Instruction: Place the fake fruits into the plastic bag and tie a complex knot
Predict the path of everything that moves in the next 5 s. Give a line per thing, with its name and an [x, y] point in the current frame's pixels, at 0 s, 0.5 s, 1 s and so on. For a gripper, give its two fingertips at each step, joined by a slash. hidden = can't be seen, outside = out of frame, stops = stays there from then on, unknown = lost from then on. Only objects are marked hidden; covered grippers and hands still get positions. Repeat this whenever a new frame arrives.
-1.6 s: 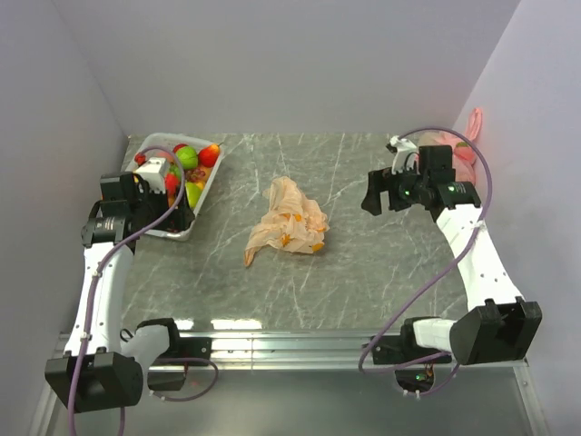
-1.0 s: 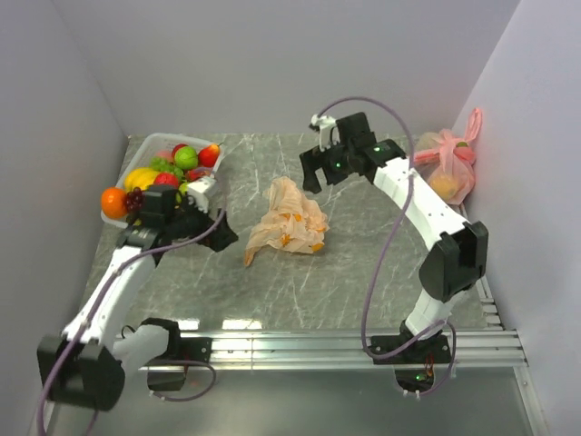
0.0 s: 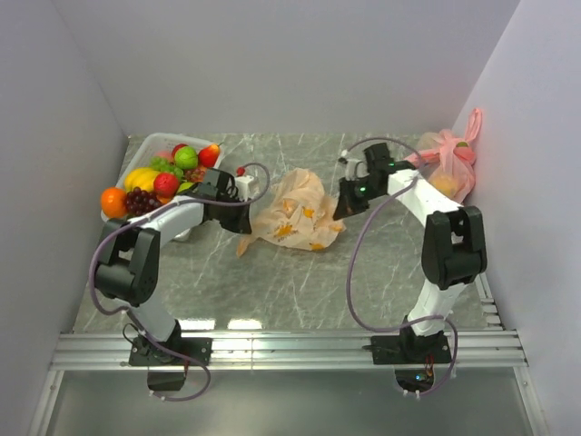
pale orange plastic bag: [298, 215] [303, 215] [309, 215] [311, 219] [311, 220] [321, 214] [328, 226] [333, 221] [338, 203] [327, 239] [328, 243]
robot's left gripper: [250, 231]/[250, 231] [229, 218]/[229, 218] [248, 228]/[248, 228] [261, 230]/[261, 230] [252, 226]/[252, 226] [254, 208]/[254, 208] [261, 208]/[261, 208] [264, 203]/[264, 203] [268, 205]/[268, 205] [267, 211]/[267, 211] [269, 212]/[269, 212]
robot's right gripper: [334, 218]/[334, 218] [361, 224]/[364, 224] [364, 187]/[381, 180] [303, 214]/[325, 198] [344, 224]/[353, 217] [376, 190]/[376, 190] [357, 230]/[373, 212] [353, 225]/[376, 199] [345, 199]/[362, 175] [352, 254]/[362, 237] [333, 213]/[356, 188]

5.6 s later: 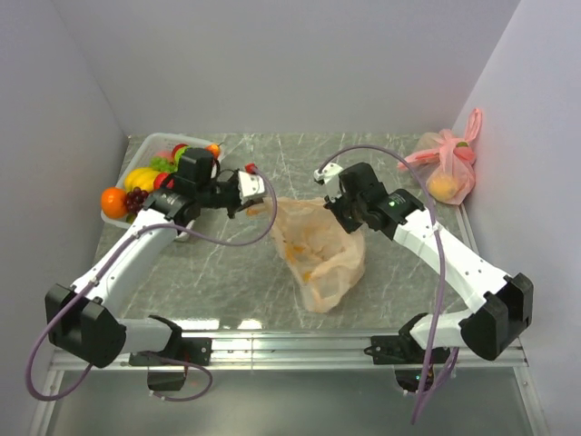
pale orange plastic bag: [320, 249] [311, 228] [306, 219] [306, 216] [305, 216] [299, 218] stops
red apple: [166, 184] [166, 184] [166, 184] [166, 184] [167, 170] [232, 173] [291, 220] [299, 237] stops
robot's left gripper: [264, 199]/[265, 199] [187, 130]/[215, 147] [147, 172]/[175, 176] [149, 179]/[175, 183] [156, 175]/[173, 177] [236, 164]/[249, 175] [286, 209]/[300, 222] [235, 167]/[259, 179] [130, 191]/[161, 177] [134, 209]/[160, 190] [136, 216]/[160, 198]
robot's right gripper: [341, 220]/[341, 220] [334, 199]/[334, 199] [330, 205]/[330, 205] [329, 206]/[329, 206] [330, 204]/[330, 204] [321, 205]/[321, 205] [316, 211]/[316, 211] [323, 214]/[323, 214] stops

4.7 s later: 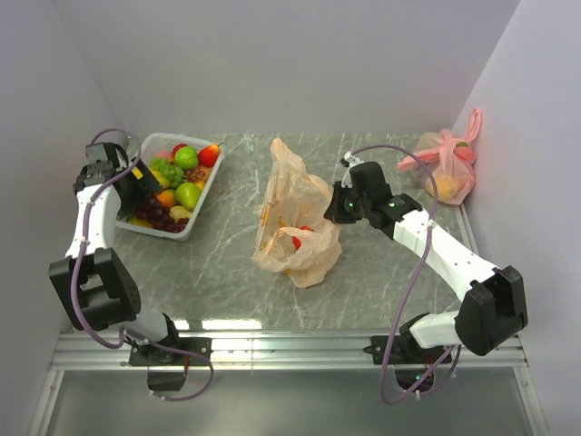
pale orange plastic bag: [297, 219] [297, 219] [297, 219] [296, 220] [296, 221] [296, 221] [295, 223] [295, 223] [295, 224] [295, 226] [291, 231]
dark purple grape bunch: [154, 210] [155, 211] [159, 209] [165, 203] [167, 200] [167, 200] [168, 196] [174, 174] [253, 167] [290, 207] [285, 235]
robot's left gripper: [134, 210]/[159, 191] [140, 219]/[163, 201] [156, 203]/[164, 197] [152, 178]/[159, 174] [152, 193]/[176, 187] [160, 203]/[180, 199] [169, 196]/[170, 196] [168, 169]/[170, 169] [255, 153]/[257, 154] [289, 210]/[295, 216] [243, 168]/[264, 180]

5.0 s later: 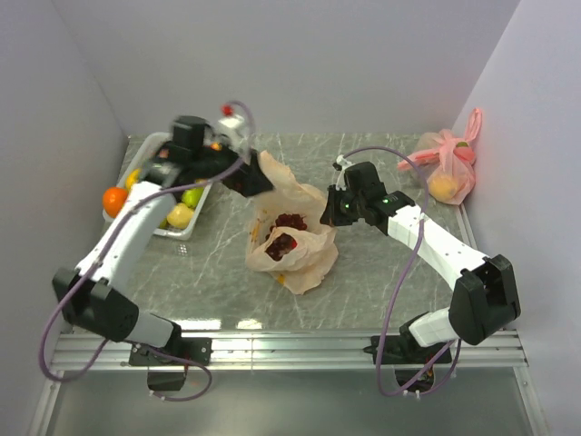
orange: [117, 202] [117, 202] [118, 202] [119, 198] [121, 193] [122, 178] [167, 194] [248, 236] [285, 255] stops
robot's left gripper: [253, 173]/[273, 186] [108, 183]/[139, 173] [101, 207]/[131, 201] [107, 207]/[131, 202] [115, 204]/[140, 200] [116, 197]/[134, 194] [231, 157]/[245, 169] [284, 212]/[300, 232] [194, 132]/[221, 142] [169, 150]/[197, 153] [176, 159]/[201, 161]

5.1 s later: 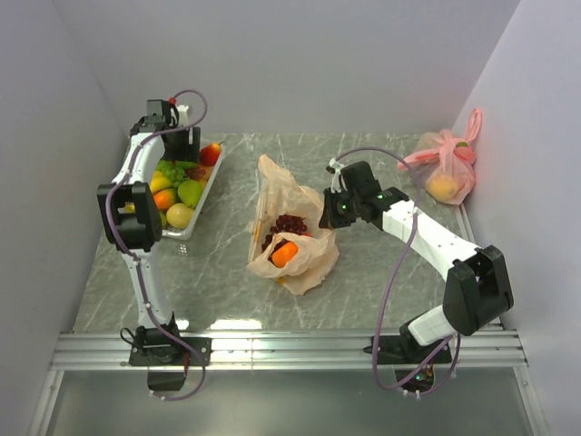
round green fruit: [186, 157] hidden [281, 198] [313, 243] stops
red-yellow pear: [210, 154] [210, 154] [210, 154] [210, 154] [210, 154] [210, 154] [209, 154] [206, 153] [205, 147] [274, 183] [295, 233]
robot's left gripper: [178, 160]/[200, 161] [175, 131]/[197, 134] [274, 197]/[288, 208] [276, 187]/[294, 203] [204, 127]/[226, 133] [203, 127]/[223, 135] [206, 139]/[223, 147] [201, 145]/[216, 151] [203, 138]/[214, 142] [277, 172]/[284, 180] [304, 250]/[313, 261]

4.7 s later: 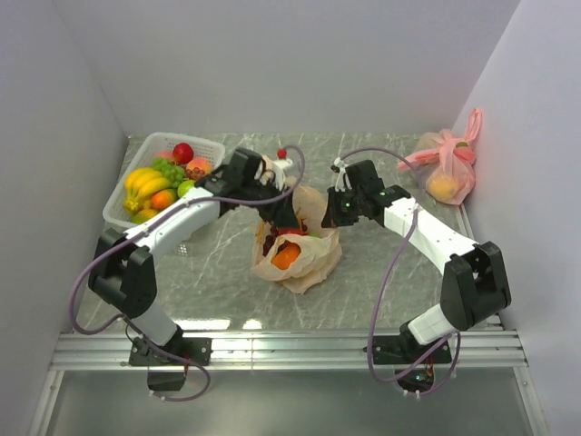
orange: [286, 256] [289, 262] [291, 267] [291, 267] [291, 267] [291, 267] [291, 267] [291, 267] [291, 266] stops
red-yellow pear: [290, 230] [299, 236] [305, 242] [305, 242] [305, 242] [305, 242] [305, 242] [305, 242] [305, 241] stops
green pear: [191, 193] [191, 193] [191, 193] [191, 193] [191, 193] [191, 193] [189, 189] [249, 193] [289, 216] [289, 244] hidden
robot's left gripper: [293, 220]/[299, 226] [298, 234]/[312, 248] [191, 161]/[215, 170] [163, 200]/[185, 197] [174, 198]/[198, 187] [178, 200]/[202, 187] [181, 197]/[200, 186] [232, 162]/[252, 164] [292, 218]/[312, 230] [281, 196]/[298, 214] [282, 237]/[294, 259]
robot's right gripper: [323, 225]/[323, 225] [323, 225]/[323, 225] [323, 227]/[323, 227] [323, 227]/[323, 227] [323, 227]/[323, 227] [323, 227]/[323, 227] [323, 227]/[323, 227] [323, 227]/[323, 227] [323, 223]/[323, 223] [319, 218]/[319, 218] [317, 214]/[317, 214]

